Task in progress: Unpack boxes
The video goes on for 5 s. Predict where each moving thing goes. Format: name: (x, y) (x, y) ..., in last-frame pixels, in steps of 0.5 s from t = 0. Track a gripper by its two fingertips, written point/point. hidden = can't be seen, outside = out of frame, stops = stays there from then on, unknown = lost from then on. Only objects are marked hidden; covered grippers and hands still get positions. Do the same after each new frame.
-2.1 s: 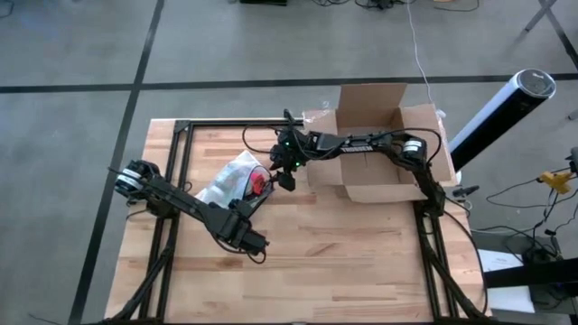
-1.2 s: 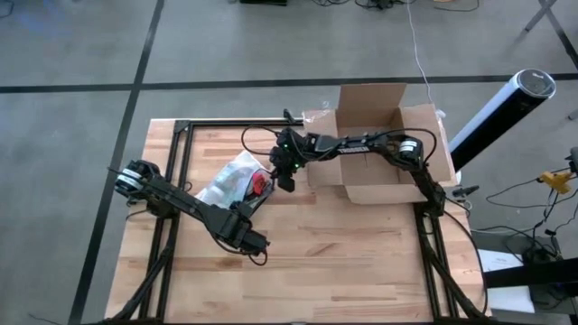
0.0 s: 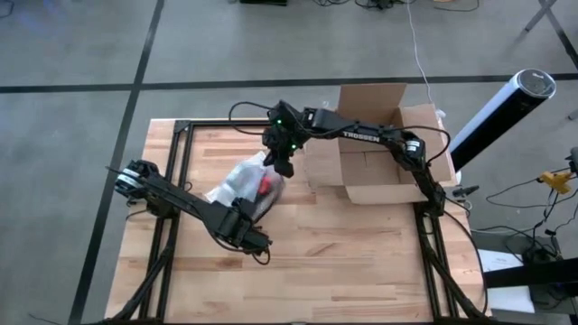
red plastic part: (264, 185) (268, 186) (273, 187) stops
robot's left gripper: (230, 219)/(248, 232) (230, 211)/(249, 224) (237, 198)/(256, 210) (232, 188)/(251, 200) (226, 189)/(242, 204) (241, 187)/(256, 202) (249, 189)/(264, 202) (247, 193)/(261, 204) (247, 193)/(260, 204) (241, 175)/(255, 188) (219, 158)/(235, 167)
robot's right gripper: (264, 165)/(264, 165) (266, 165)/(266, 165) (271, 153)/(271, 153) (285, 163)/(285, 163) (303, 181)/(303, 181) (300, 179)/(300, 179) (300, 179)/(300, 179) (301, 182)/(301, 182) (300, 193)/(300, 193) (289, 201)/(289, 201) (286, 198)/(286, 198)

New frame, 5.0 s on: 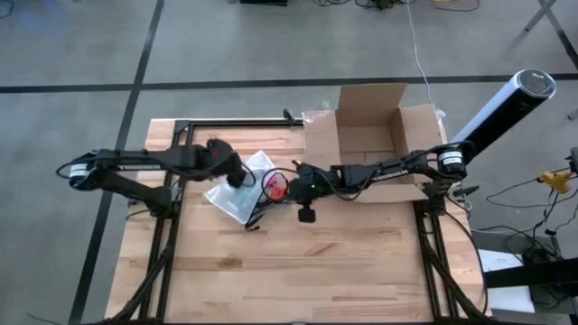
clear plastic parts bag: (242, 187) (242, 187) (242, 187) (244, 194) (246, 201) (248, 208) stops
red plastic part: (277, 188) (277, 188) (277, 189) (279, 193) (280, 197) stops
black cable: (266, 201) (266, 201) (266, 202) (269, 207) (272, 212) (275, 218) stops
pack of black zip ties: (270, 205) (270, 205) (270, 206) (272, 210) (274, 215) (276, 219) stops
robot's left gripper: (219, 158)/(235, 167) (234, 148)/(245, 152) (242, 154)/(243, 154) (245, 160)/(245, 160) (251, 174)/(251, 174) (257, 184)/(257, 184) (254, 172)/(256, 173) (251, 167)/(258, 170) stops
robot's right gripper: (286, 198)/(286, 198) (284, 205)/(284, 205) (286, 212)/(286, 212) (286, 207)/(286, 207) (286, 204)/(286, 204) (283, 204)/(283, 204) (284, 206)/(284, 206) (284, 206)/(284, 206) (283, 205)/(283, 205) (284, 205)/(284, 205) (288, 204)/(288, 204)

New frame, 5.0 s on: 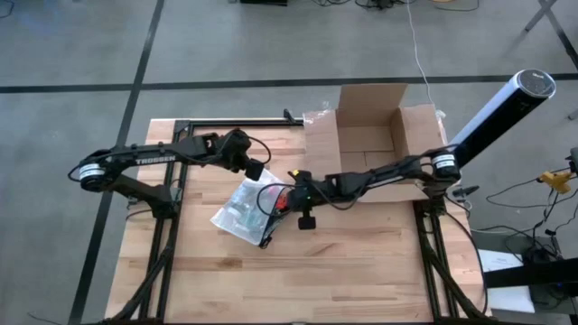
pack of black zip ties: (277, 218) (277, 218) (277, 218) (277, 218) (277, 218) (277, 218) (277, 218) (277, 218) (276, 223) (281, 228) (282, 230)
robot's right gripper: (288, 204)/(288, 204) (297, 207)/(297, 207) (295, 207)/(295, 207) (294, 207)/(294, 207) (294, 196)/(294, 196) (311, 195)/(311, 195) (302, 205)/(302, 205) (296, 216)/(296, 216) (292, 209)/(292, 209) (291, 204)/(291, 204) (295, 204)/(295, 204)

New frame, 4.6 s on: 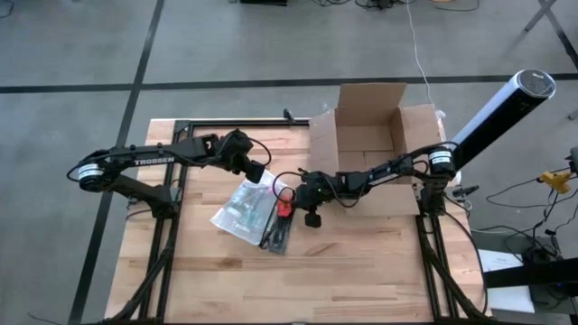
open cardboard box: (375, 149) (375, 148) (375, 148) (375, 147) (375, 147) (376, 147) (376, 147) (376, 148) (368, 142) (329, 103) (330, 118)
robot's left gripper: (254, 167)/(260, 171) (254, 169)/(260, 172) (250, 172)/(255, 176) (247, 171)/(251, 177) (247, 171)/(251, 177) (260, 157)/(264, 164) stops
robot's right gripper: (292, 207)/(292, 207) (297, 206)/(297, 206) (297, 200)/(297, 200) (314, 188)/(314, 188) (331, 188)/(331, 188) (345, 164)/(347, 161) (333, 164)/(344, 156) (324, 174)/(334, 167) (328, 170)/(328, 169) (319, 157)/(319, 157) (334, 168)/(334, 168)

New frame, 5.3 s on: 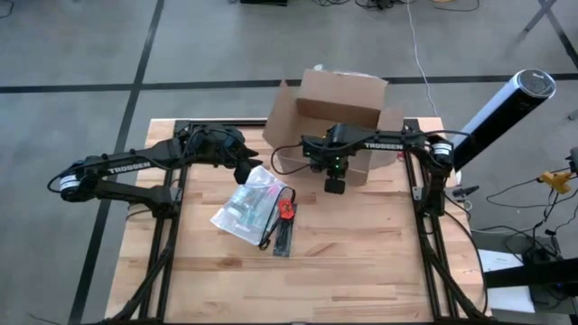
clear plastic parts bag: (248, 208) (248, 208) (248, 208) (248, 208) (248, 208) (250, 209) (255, 212) (259, 215) (259, 215) (259, 215) (262, 223)
black cable: (275, 218) (275, 218) (275, 218) (275, 218) (275, 218) (278, 218) (283, 221) (289, 223) (289, 223) (288, 224) (290, 237)
pack of black zip ties: (284, 231) (284, 231) (284, 231) (284, 231) (284, 231) (286, 232) (290, 233) (295, 234) (295, 234) (294, 235) (292, 238)
open cardboard box: (331, 127) (338, 137) (339, 140) (339, 140) (340, 140) (340, 139) stops
robot's left gripper: (258, 155)/(262, 162) (258, 155)/(262, 162) (258, 155)/(262, 163) (249, 167)/(252, 175) (235, 183)/(238, 190) (232, 190)/(236, 197) (238, 199)/(241, 206) (241, 211)/(243, 218) (241, 208)/(244, 215) (242, 209)/(245, 218) (248, 221)/(249, 230)
robot's right gripper: (336, 175)/(336, 175) (335, 180)/(338, 170) (328, 175)/(332, 164) (307, 203)/(307, 203) (298, 224)/(298, 224) (294, 225)/(294, 225) (284, 215)/(284, 215) (286, 211)/(286, 211) (306, 222)/(306, 222) (303, 226)/(303, 226) (288, 227)/(288, 227)

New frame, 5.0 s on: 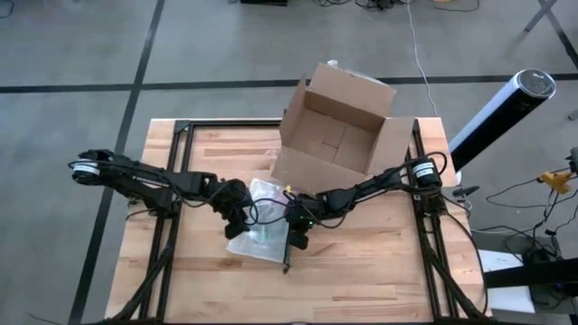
black cable: (290, 237) (287, 231) (285, 224) stops
open cardboard box: (340, 135) (340, 135) (340, 135) (340, 135) (340, 135) (343, 133) (346, 130) (350, 126) stops
robot's left gripper: (248, 221)/(249, 230) (250, 221)/(251, 231) (255, 218)/(255, 229) (264, 214)/(264, 225) (267, 211)/(267, 222) (268, 209)/(268, 221) (268, 208)/(269, 220) (268, 208)/(268, 220) (268, 208)/(268, 220) (263, 211)/(263, 223) (262, 212)/(261, 224)
robot's right gripper: (288, 227)/(288, 227) (282, 225)/(282, 225) (275, 221)/(275, 221) (273, 218)/(273, 218) (270, 218)/(270, 218) (266, 215)/(266, 215) (275, 208)/(275, 208) (281, 200)/(281, 200) (299, 222)/(299, 222) (305, 255)/(305, 255) (306, 258)/(307, 256)

